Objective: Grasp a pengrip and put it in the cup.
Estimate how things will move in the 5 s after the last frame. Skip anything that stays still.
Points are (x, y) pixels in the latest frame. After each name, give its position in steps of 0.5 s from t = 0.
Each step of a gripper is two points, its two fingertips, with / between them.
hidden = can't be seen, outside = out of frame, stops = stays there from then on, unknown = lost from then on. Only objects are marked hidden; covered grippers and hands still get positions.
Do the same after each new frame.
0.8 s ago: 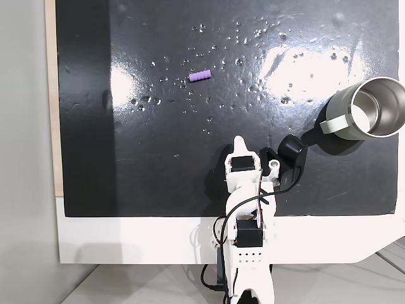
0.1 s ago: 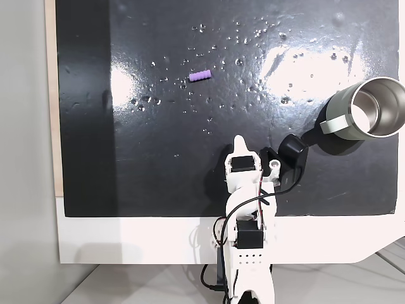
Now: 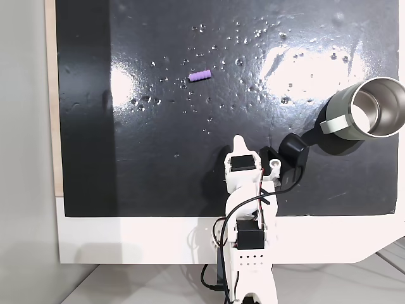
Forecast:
purple pen grip: (200, 76) (200, 76) (200, 76) (200, 76) hidden hidden hidden hidden hidden (264, 101) (337, 113)
gripper: (244, 137)/(244, 137) (234, 112)/(234, 112) (230, 99)/(230, 99) (228, 93)/(228, 93) (219, 81)/(219, 81) (207, 79)/(206, 67) (206, 80)/(206, 61) (201, 79)/(201, 78) (204, 88)/(204, 88) (253, 98)/(253, 97) (345, 114)/(345, 113)

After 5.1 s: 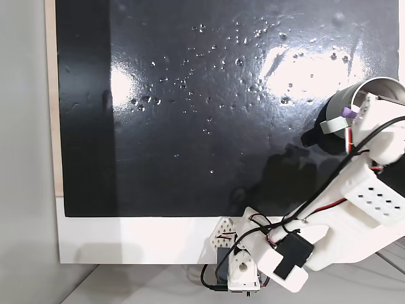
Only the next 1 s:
purple pen grip: (356, 116) (390, 107) (363, 105)
gripper: (361, 117)/(362, 116) (399, 109)/(399, 108) (398, 109)/outside

